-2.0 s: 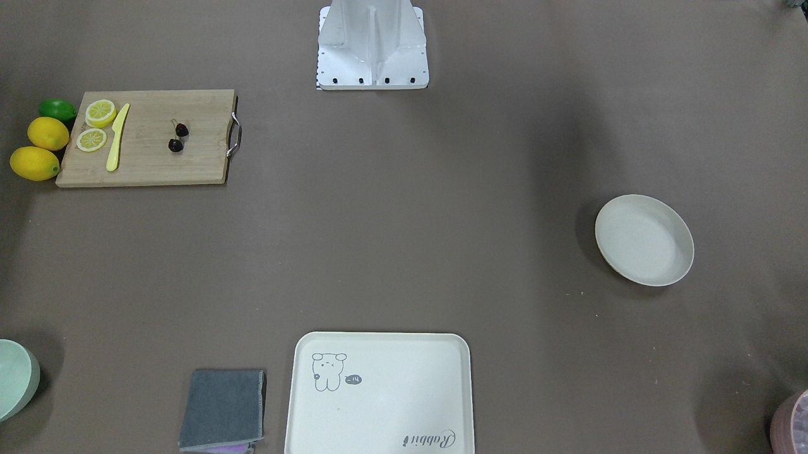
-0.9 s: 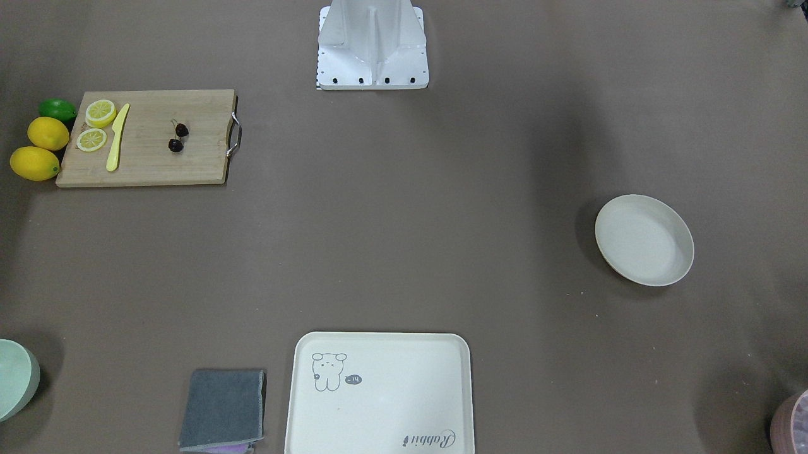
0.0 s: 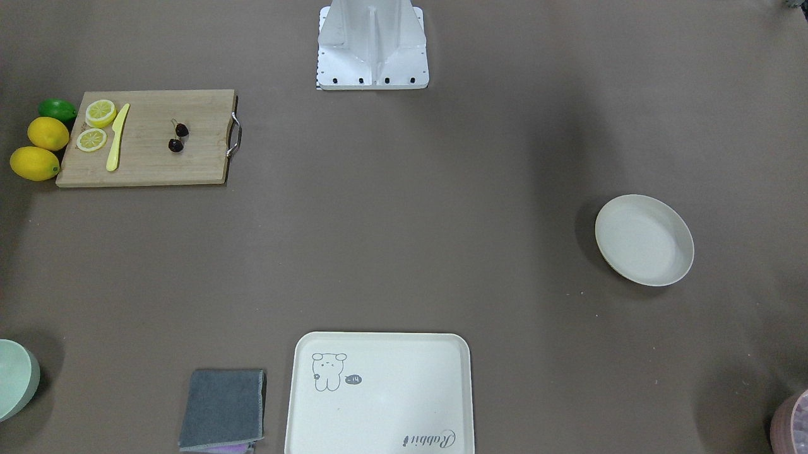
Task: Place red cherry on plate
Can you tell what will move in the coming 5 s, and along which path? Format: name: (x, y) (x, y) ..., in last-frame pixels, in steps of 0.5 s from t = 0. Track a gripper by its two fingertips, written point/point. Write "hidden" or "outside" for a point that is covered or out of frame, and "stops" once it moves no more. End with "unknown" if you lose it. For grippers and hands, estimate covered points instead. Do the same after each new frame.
robot's left gripper: outside outside outside outside outside outside (792, 214)/(746, 210) (725, 239)/(687, 234) (694, 240)/(656, 232) (693, 237)/(657, 231) (680, 236)/(668, 234)

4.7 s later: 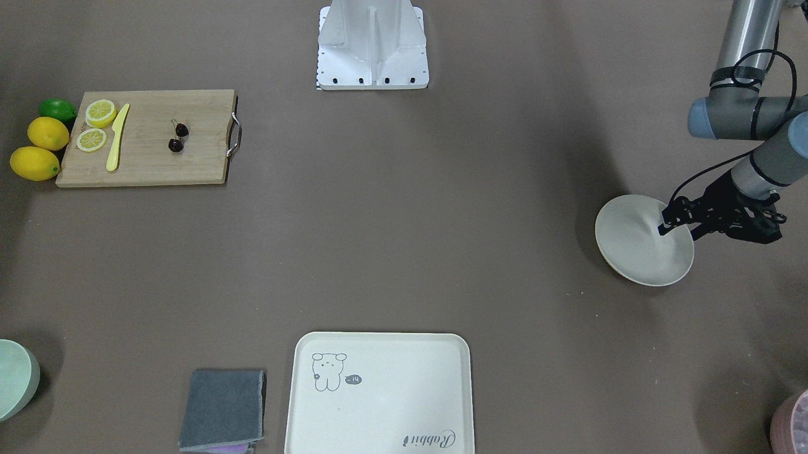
round cream plate: (644, 240) (648, 237) (627, 235) (546, 236) (464, 238) (410, 233) (390, 221) (374, 211) stops
robot's left gripper: (689, 237)/(660, 232) (683, 236)/(679, 236) (708, 237)/(706, 237) (641, 258)/(640, 258) (490, 235)/(488, 235) (423, 206)/(421, 206) (416, 199)/(414, 200) (439, 204)/(411, 207) (496, 235)/(455, 238) (586, 265)/(538, 265) (634, 270)/(582, 266)
robot's right gripper: outside outside outside outside outside outside outside (0, 187)/outside (139, 177)/(92, 178) (179, 158)/(135, 156) (191, 134)/(148, 133)

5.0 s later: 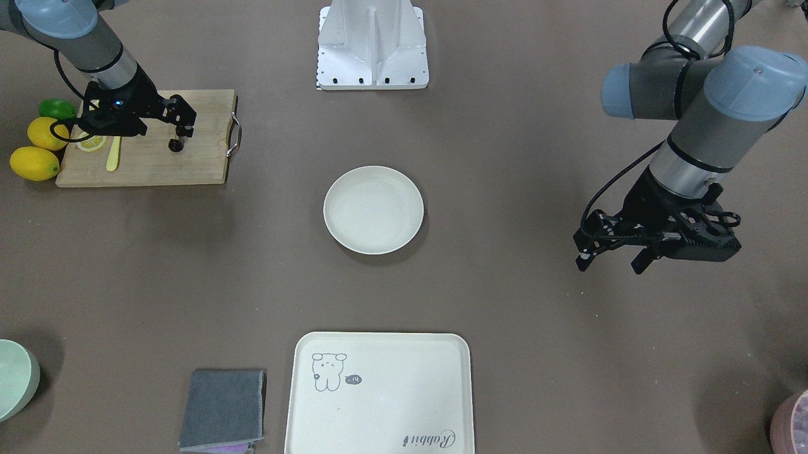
pair of dark red cherries: (178, 137) (178, 137) (179, 137) (189, 140) (236, 161) (284, 182) (317, 191) (347, 198) (377, 204) stops
robot's left gripper: (634, 270)/(582, 266) (639, 271)/(586, 265) (643, 272)/(590, 266) (666, 273)/(612, 269) (702, 274)/(647, 269) outside/(749, 259) outside outside outside outside outside
robot's right gripper: (191, 134)/(148, 133) (191, 129)/(158, 128) (187, 129)/(167, 129) (179, 129)/(178, 129) (194, 135)/(193, 135) (273, 168)/(272, 168) (345, 198)/(343, 198) (372, 198)/(371, 198) (382, 198)/(368, 199) (358, 193)/(311, 198) (175, 224)/(120, 230)

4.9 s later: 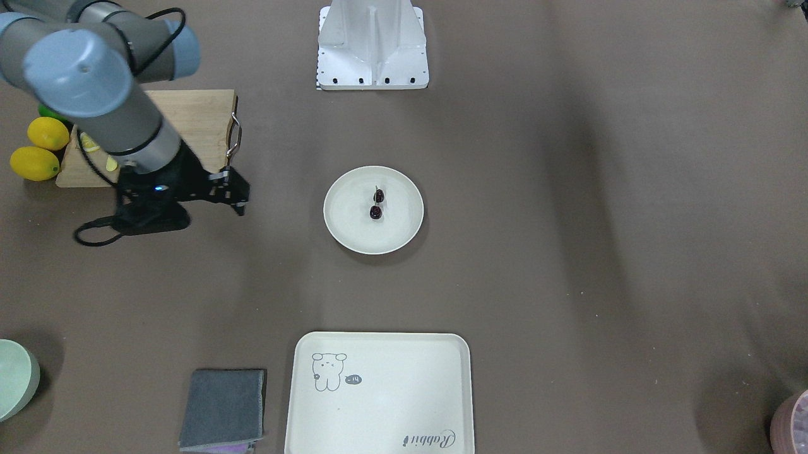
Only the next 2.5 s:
robot's right gripper: (243, 214)/(190, 220) outside outside outside outside outside

